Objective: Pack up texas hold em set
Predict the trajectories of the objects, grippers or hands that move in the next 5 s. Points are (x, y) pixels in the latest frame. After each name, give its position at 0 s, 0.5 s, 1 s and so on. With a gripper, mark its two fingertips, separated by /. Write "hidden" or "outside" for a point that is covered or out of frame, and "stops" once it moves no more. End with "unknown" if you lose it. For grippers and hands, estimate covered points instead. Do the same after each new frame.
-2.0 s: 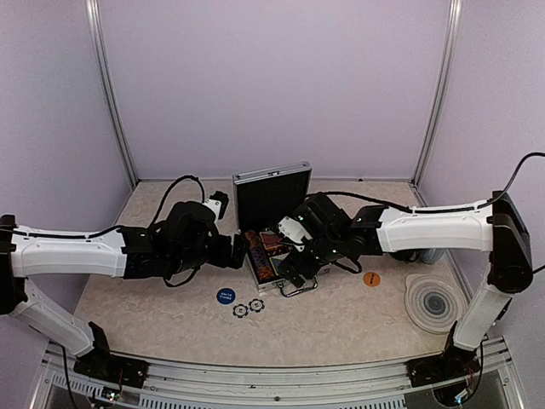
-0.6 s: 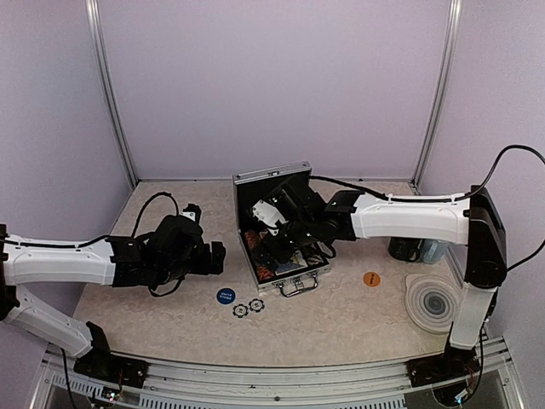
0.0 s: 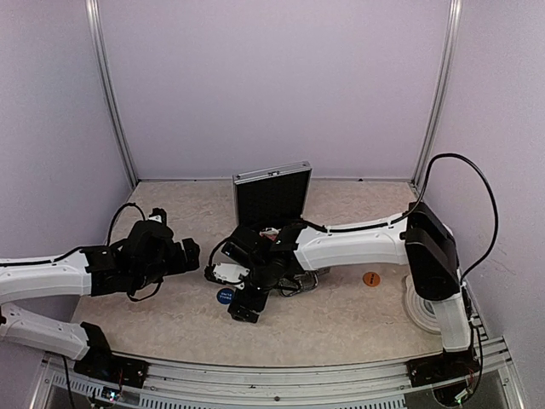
robot's left gripper: (165, 254)/(198, 248) (163, 258)/(195, 250) (161, 258)/(193, 250) (163, 257)/(195, 249) (172, 258)/(203, 252) (176, 258)/(206, 251) (164, 254)/(193, 244) (162, 257)/(192, 246) (163, 258)/(192, 248) (163, 258)/(193, 248) (168, 260)/(197, 250)
robot's right gripper: (235, 319)/(246, 287) (234, 322)/(243, 294) (237, 322)/(241, 306) (240, 320)/(243, 308) (241, 300)/(245, 287) (241, 301)/(246, 286) (244, 346)/(247, 317) (242, 344)/(244, 319) (243, 347)/(243, 327) (243, 342)/(243, 330) (253, 333)/(253, 320)

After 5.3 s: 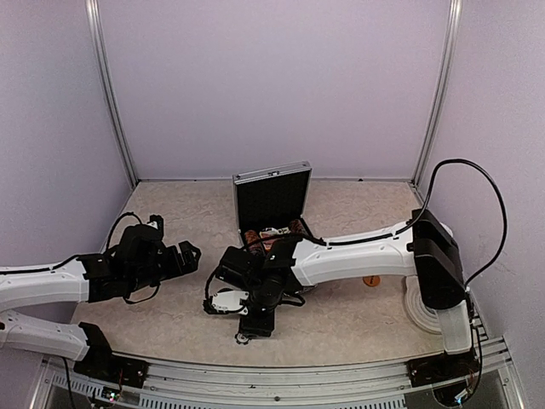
black and white poker chip: (243, 337) (244, 341) hidden hidden hidden (245, 321) (246, 323) (247, 325) stops
robot's left gripper: (170, 261)/(199, 251) (169, 263)/(199, 253) (170, 263)/(199, 253) (171, 264)/(200, 255) (189, 266)/(216, 260) stops
robot's right gripper: (248, 338)/(249, 315) (243, 347)/(243, 324) (242, 342)/(242, 328) (249, 321)/(251, 305) (250, 301)/(255, 279) (257, 322)/(262, 296) (246, 325)/(251, 298) (245, 332)/(248, 305) (245, 334)/(247, 309) (245, 334)/(246, 315) (244, 330)/(245, 320)

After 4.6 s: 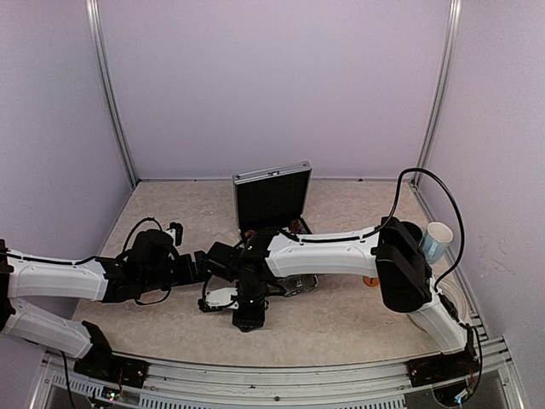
black and white poker chip: (245, 326) (246, 330) (246, 333) (247, 336) (248, 339) (247, 335) (247, 334) (247, 333) (248, 336) (249, 342) (249, 348)
robot's right gripper: (245, 332)/(246, 317) (245, 331)/(245, 320) (245, 338)/(246, 315) (249, 340)/(250, 317) (248, 344)/(249, 321) (247, 338)/(247, 325) (246, 337)/(247, 325) (248, 334)/(248, 326) (247, 341)/(249, 318) (240, 333)/(242, 307) (248, 354)/(249, 328)

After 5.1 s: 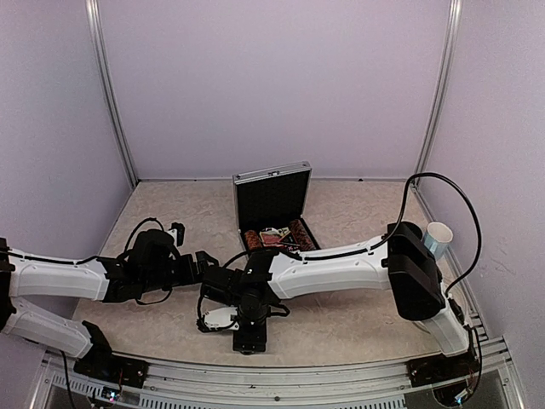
black and white poker chip: (247, 348) (247, 343) (249, 333) (254, 314) (250, 334) hidden (251, 342) (249, 338) (248, 336) (250, 334) hidden
robot's left gripper: (190, 268)/(217, 263) (190, 269)/(217, 263) (190, 269)/(217, 263) (190, 269)/(217, 263) (198, 260)/(222, 253) (194, 263)/(219, 257) (188, 267)/(212, 259) (184, 268)/(207, 260) (179, 268)/(202, 259) (183, 278)/(206, 269) (187, 281)/(210, 272)
robot's right gripper: (246, 354)/(247, 328) (247, 348)/(247, 331) (248, 335)/(249, 322) (254, 314)/(256, 301) (256, 302)/(258, 287) (247, 341)/(245, 310) (252, 348)/(249, 317) (249, 347)/(248, 324) (247, 340)/(246, 328) (249, 332)/(248, 318) (255, 340)/(254, 313)

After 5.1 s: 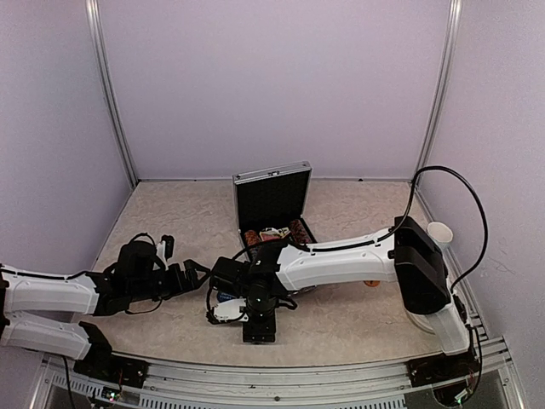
robot's right gripper: (256, 343)/(255, 316) (252, 342)/(251, 324) (251, 340)/(251, 324) (245, 322)/(245, 300) (251, 344)/(250, 315) (250, 338)/(251, 319) (249, 335)/(250, 323) (252, 342)/(253, 319) (252, 341)/(252, 322) (252, 340)/(252, 326) (248, 331)/(249, 316)

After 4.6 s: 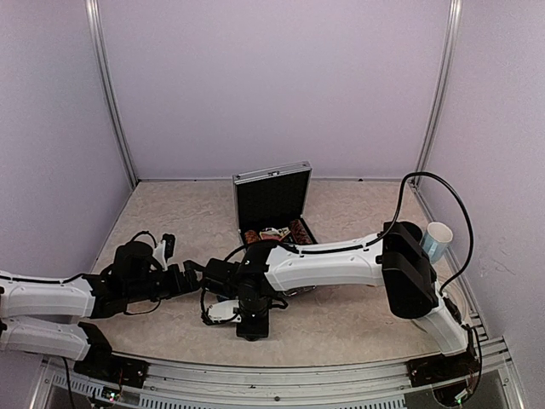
robot's left gripper: (190, 280)/(211, 272) (191, 286)/(212, 279) (213, 297)/(229, 293) (222, 298)/(235, 294) (232, 300)/(240, 296) (243, 295)/(243, 295) (282, 241)/(282, 241) (334, 260)/(335, 260) (321, 269)/(321, 270) (316, 261)/(316, 262) (313, 258)/(313, 258)
robot's right gripper: (252, 340)/(252, 326) (247, 330)/(248, 314) (240, 311)/(242, 294) (241, 308)/(242, 291) (240, 305)/(241, 288) (239, 307)/(242, 276) (291, 248)/(316, 214) (340, 242)/(373, 221) (348, 239)/(384, 221) (338, 243)/(373, 224) (335, 244)/(369, 224)

